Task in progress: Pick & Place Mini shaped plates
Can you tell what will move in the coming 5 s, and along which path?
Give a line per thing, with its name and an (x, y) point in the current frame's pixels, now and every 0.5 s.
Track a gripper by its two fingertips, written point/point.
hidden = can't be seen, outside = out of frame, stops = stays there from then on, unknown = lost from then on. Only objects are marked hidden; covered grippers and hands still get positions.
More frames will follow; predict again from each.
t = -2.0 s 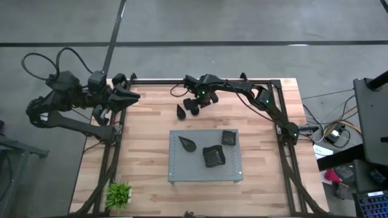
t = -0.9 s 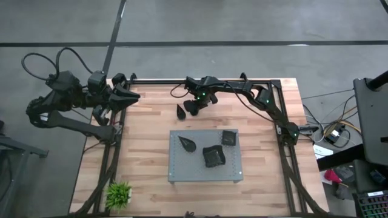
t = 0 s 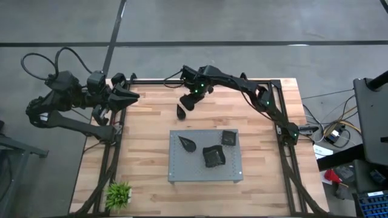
black teardrop mini plate: (189, 104) (186, 116) (186, 128) (186, 141) (187, 142) stops
robot's left gripper: (139, 96)/(137, 98) (138, 95)/(137, 98) (139, 96)/(138, 98) (139, 96)/(138, 98) (139, 96)/(138, 98) (139, 96)/(138, 98) (139, 96)/(138, 98) (139, 96)/(138, 98) (150, 91)/(150, 93) (157, 89)/(159, 90) (168, 93)/(172, 94)
robot's right gripper: (193, 104)/(193, 104) (189, 114)/(189, 114) (189, 126)/(189, 126) (189, 137)/(189, 137) (192, 140)/(192, 140) (191, 140)/(191, 140) (191, 143)/(192, 142) (187, 140)/(188, 137) (188, 130)/(188, 128) (196, 109)/(197, 106) (206, 87)/(208, 84)

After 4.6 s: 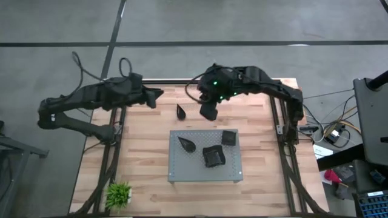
black teardrop mini plate: (181, 113) (181, 113) (181, 113) (181, 113) (181, 113) (181, 113) (181, 113) (179, 113) (181, 102) (178, 70) (174, 63)
robot's left gripper: (159, 89)/(162, 91) (169, 93)/(173, 94) (168, 92)/(173, 93) (173, 102)/(178, 103) (173, 109)/(178, 110) (172, 108)/(177, 109) (175, 109)/(179, 110) (177, 109)/(177, 110) (179, 100)/(179, 100) (175, 69)/(175, 69) (171, 58)/(171, 58)
robot's right gripper: (198, 105)/(199, 101) (207, 86)/(208, 83) (212, 85)/(213, 83) (219, 85)/(220, 83) (221, 82)/(222, 80) (221, 82)/(222, 80) (221, 82)/(222, 80) (221, 82)/(222, 80) (222, 79)/(223, 77) (213, 71)/(214, 69) (188, 73)/(191, 67)

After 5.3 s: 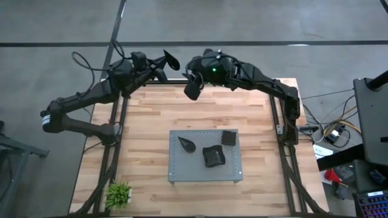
black teardrop mini plate: (172, 61) (172, 61) (172, 61) (172, 62) (173, 64) (174, 66) (179, 70) (184, 96) (187, 122) (186, 135) (185, 143)
robot's left gripper: (167, 57)/(167, 57) (166, 57)/(166, 57) (166, 57)/(166, 57) (166, 59)/(166, 59) (168, 60)/(168, 60) (169, 61)/(169, 62) (166, 60)/(170, 63) (154, 56)/(159, 60) (151, 58)/(154, 62) (152, 62)/(153, 66) (152, 62)/(153, 66)
robot's right gripper: (184, 74)/(187, 69) (177, 68)/(180, 64) (177, 68)/(179, 65) (178, 67)/(180, 64) (178, 67)/(180, 64) (180, 65)/(180, 65) (184, 67)/(184, 67) (183, 89)/(183, 89) (191, 122)/(191, 122) (190, 139)/(190, 139) (190, 141)/(190, 141)

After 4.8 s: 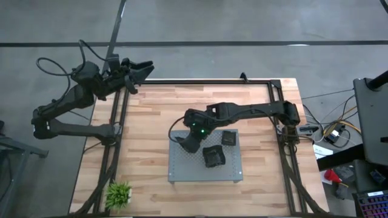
robot's left gripper: (152, 62)/(153, 66) (152, 63)/(153, 67) (152, 63)/(153, 67) (152, 64)/(153, 68) (155, 76)/(156, 77) (157, 100)/(157, 100) (148, 108)/(148, 108) (141, 105)/(141, 105) (144, 112)/(144, 112) (148, 114)/(148, 114) (150, 115)/(150, 115)
robot's right gripper: (190, 142)/(190, 142) (191, 142)/(191, 142) (191, 141)/(191, 141) (188, 143)/(191, 140) (187, 137)/(187, 137) (185, 129)/(185, 129) (201, 116)/(201, 116) (222, 106)/(222, 106) (236, 110)/(236, 110) (243, 116)/(243, 116) (250, 118)/(250, 118)

